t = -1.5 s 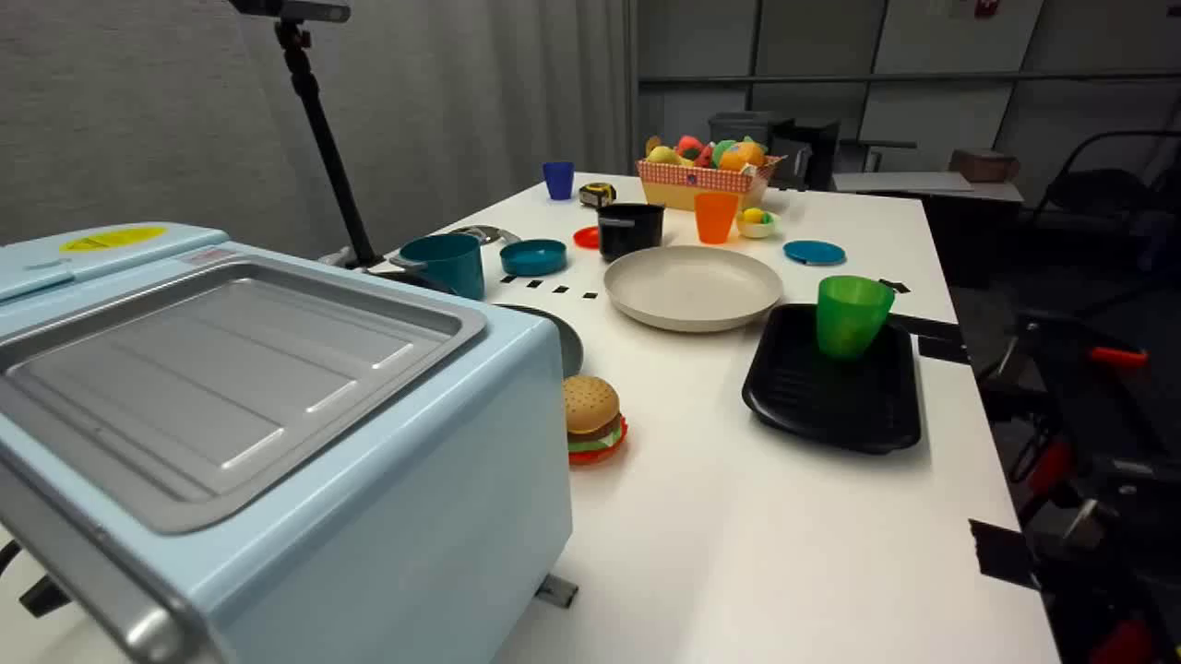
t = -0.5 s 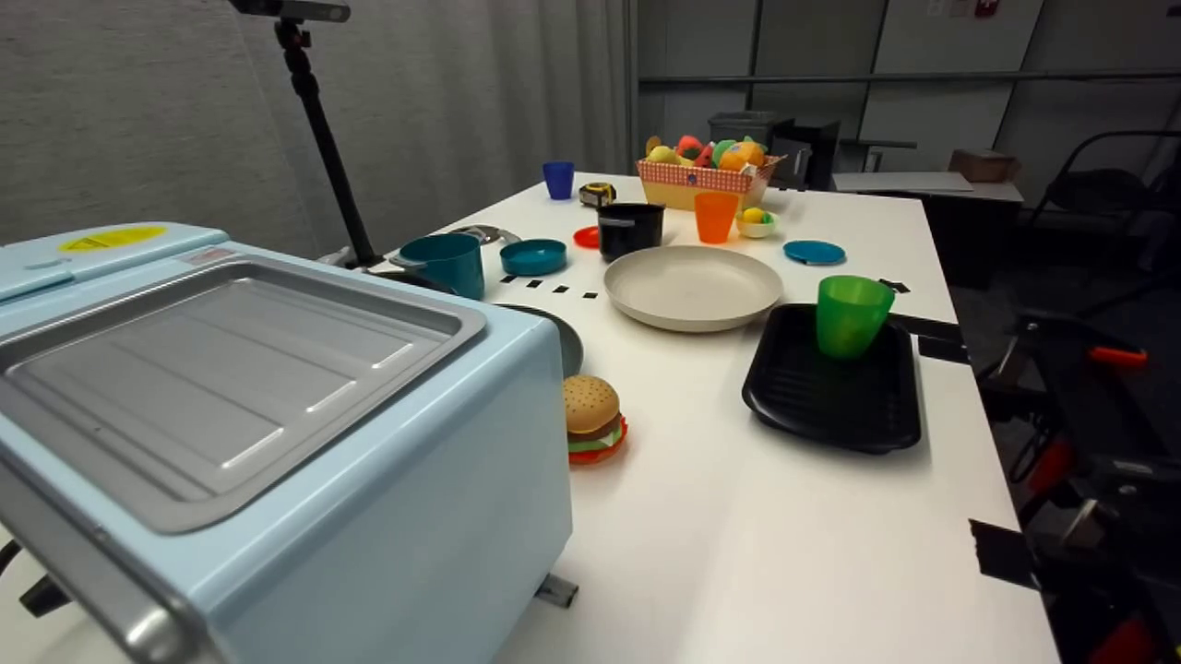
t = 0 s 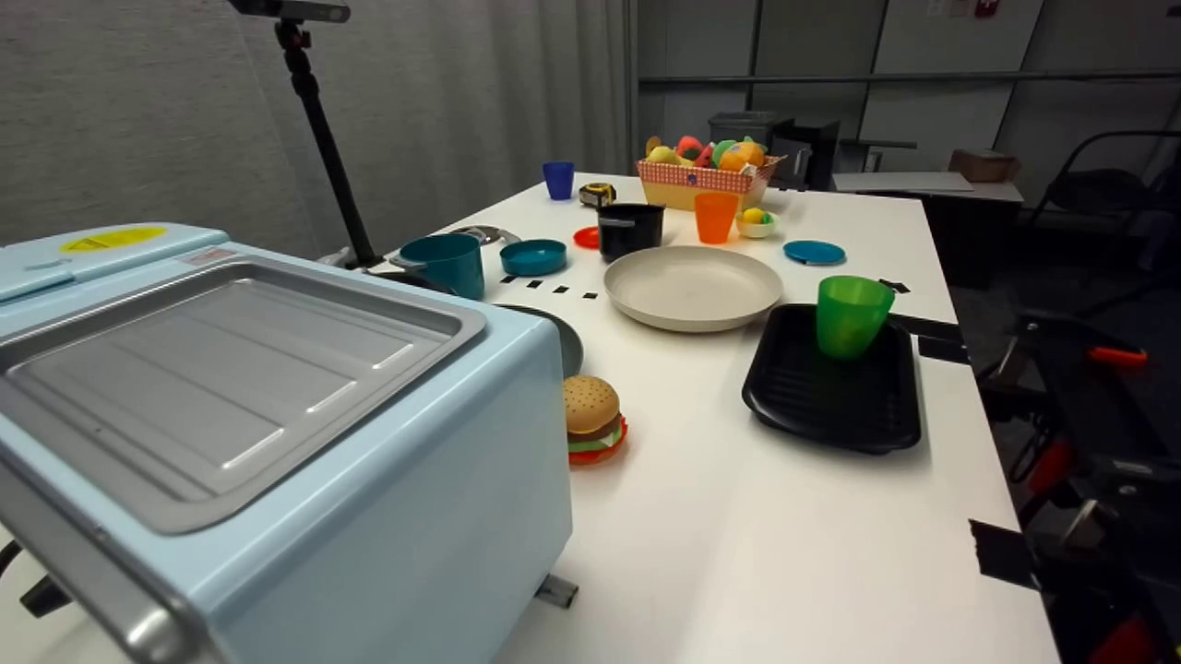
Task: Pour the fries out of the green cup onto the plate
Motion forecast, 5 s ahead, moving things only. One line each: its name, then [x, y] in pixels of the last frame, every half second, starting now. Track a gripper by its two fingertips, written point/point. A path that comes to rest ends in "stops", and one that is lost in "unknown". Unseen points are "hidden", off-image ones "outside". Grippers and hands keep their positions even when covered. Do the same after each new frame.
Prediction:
gripper: outside outside outside outside outside outside [1008, 105]/[1015, 149] [952, 176]/[937, 225] [970, 204]/[944, 256] [971, 206]/[943, 258] [948, 220]/[920, 261]

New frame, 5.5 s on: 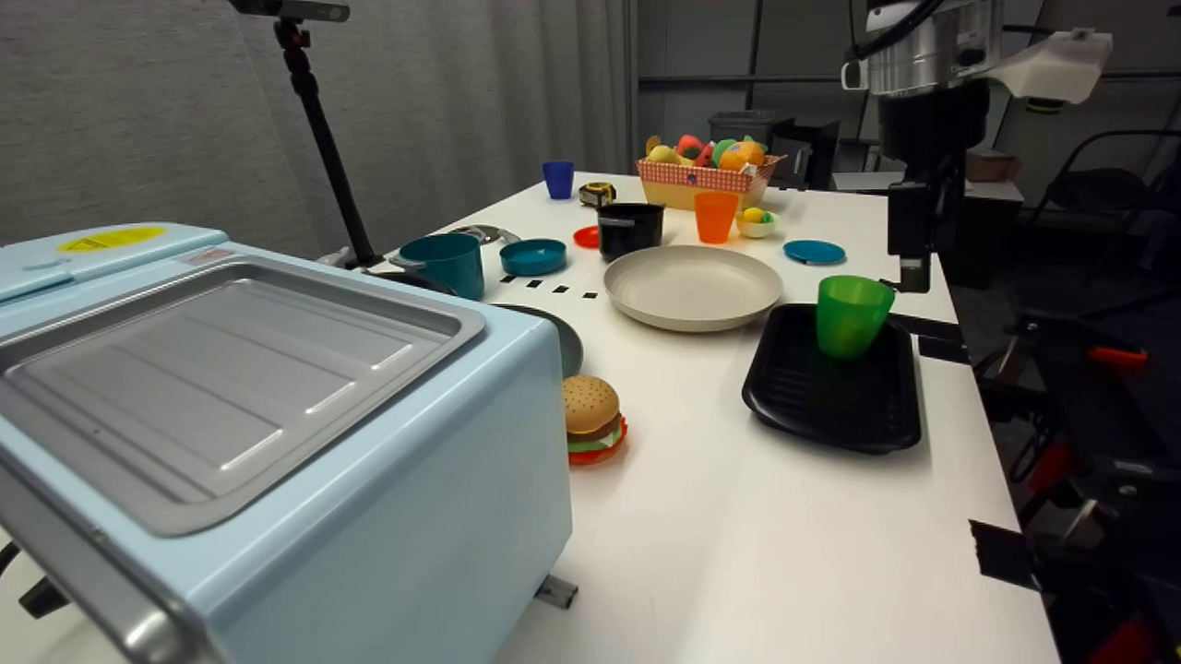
green cup: [853, 317] [853, 317] [853, 317] [853, 317] [853, 317] [842, 316] [838, 298] [837, 236] [790, 172] [747, 168] [727, 190]
gripper: [939, 251]/[917, 288] [923, 282]/[898, 321] [923, 293]/[889, 332] [895, 287]/[857, 323] [883, 295]/[846, 332] [866, 297]/[835, 327] [864, 285]/[831, 314] [869, 219]/[832, 237] [820, 162]/[780, 158] [778, 164]/[738, 153] [758, 204]/[719, 192]

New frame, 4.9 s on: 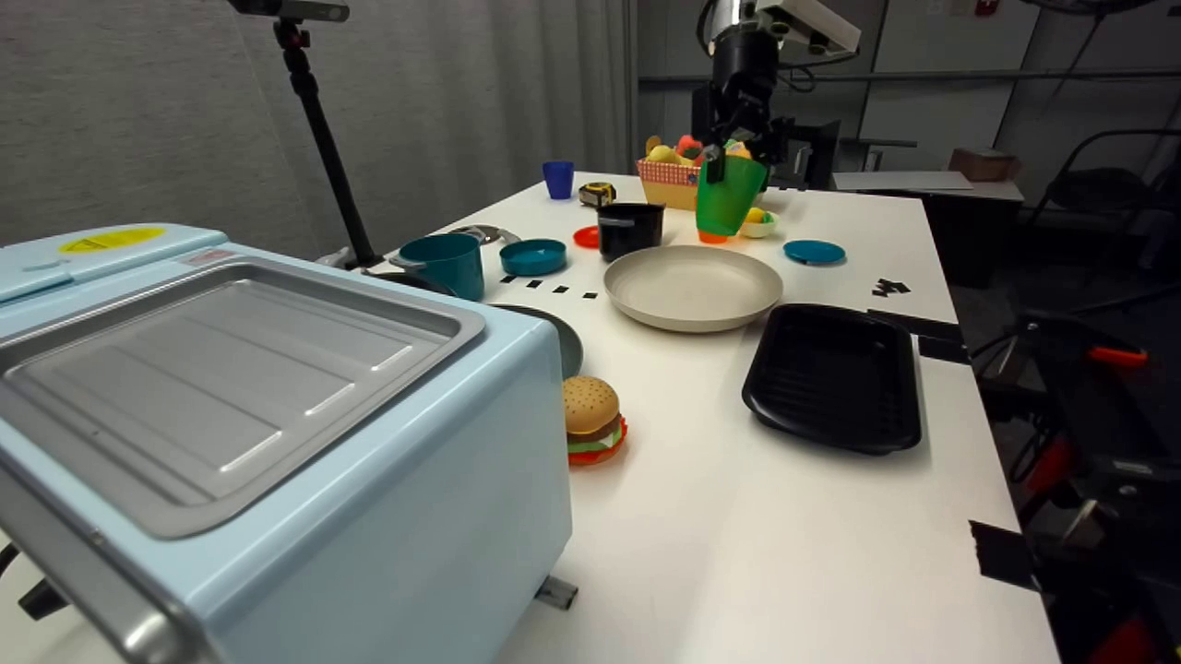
green cup: [727, 195] [728, 176] [728, 157] [721, 131] [697, 98] [675, 77] [667, 68] [660, 61] [657, 56] [653, 52] [666, 83]
yellow toy fry: hidden hidden hidden hidden hidden [703, 284] [719, 285] [734, 286] stops
yellow toy fry: hidden hidden hidden hidden hidden hidden hidden [656, 261] [642, 277] [628, 292] [627, 293]
yellow toy fry: hidden hidden hidden hidden hidden hidden hidden [676, 248] [660, 267] [643, 285] [642, 286]
yellow toy fry: hidden hidden hidden hidden hidden hidden hidden [669, 127] [683, 208] [697, 290] [697, 295]
gripper: [761, 196]/[722, 185] [769, 206]/[729, 190] [773, 182]/[727, 156] [763, 143]/[709, 111] [738, 113]/[681, 77] [716, 96]/[660, 56] [705, 82]/[651, 40] [702, 77]/[649, 34] [695, 71]/[644, 27] [692, 68]/[642, 23] [705, 97]/[657, 51]

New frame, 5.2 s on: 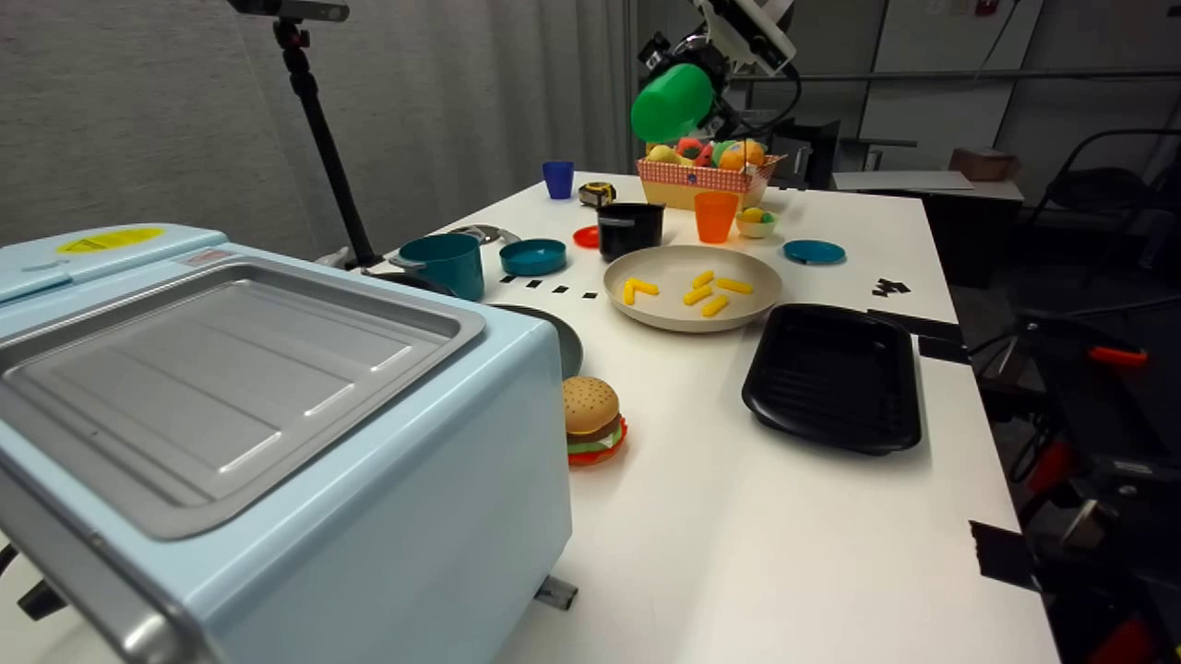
green cup: [674, 103] [670, 178] [683, 142] [707, 113] [733, 185] [765, 220] [761, 216] [736, 210] [712, 218] stops
gripper: [709, 126]/[662, 81] [702, 193]/[662, 161] [710, 155]/[673, 133] [738, 105]/[701, 96] [764, 186]/[724, 192] [797, 212]/[756, 223] [792, 207]/[749, 217] [765, 200]/[721, 207] [739, 214]/[696, 221] stops

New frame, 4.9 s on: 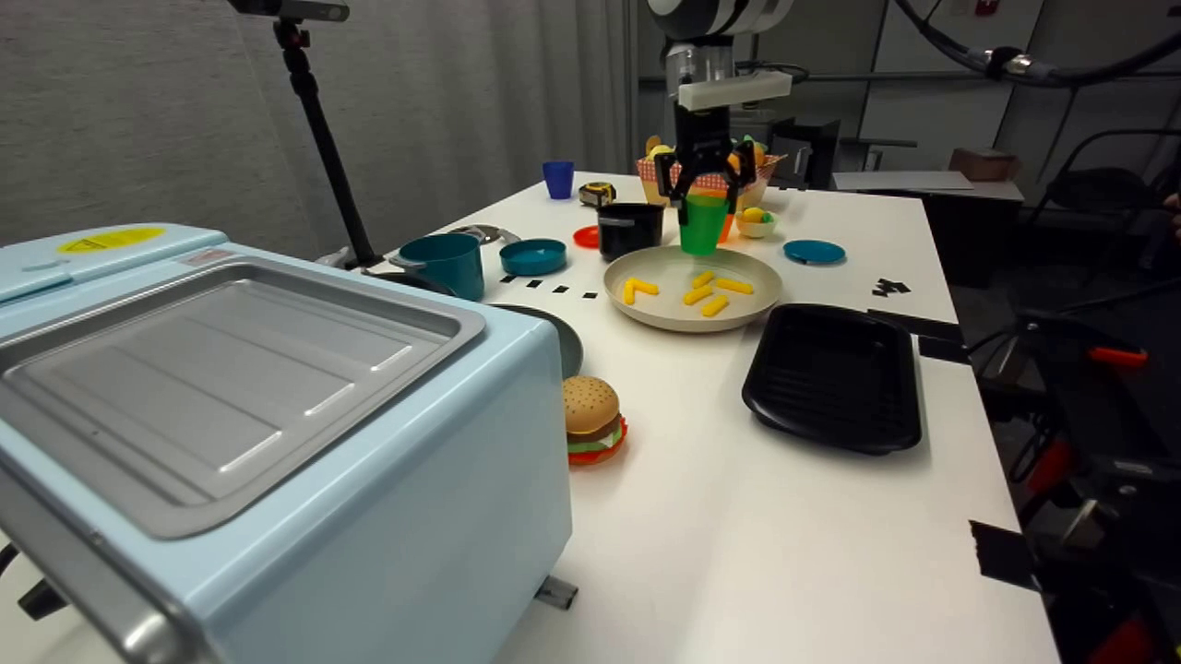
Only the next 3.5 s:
green cup: [703, 221] [703, 221] [704, 233] [704, 245] stops
yellow toy fry: [703, 280] [703, 280] [713, 284] [723, 288] stops
gripper: [731, 216]/[688, 225] [731, 216]/[689, 224] [738, 211]/[684, 222] [736, 212]/[683, 223] [722, 205]/[669, 211] [742, 159]/[688, 160] [764, 145]/[711, 145] [764, 147]/[710, 148]

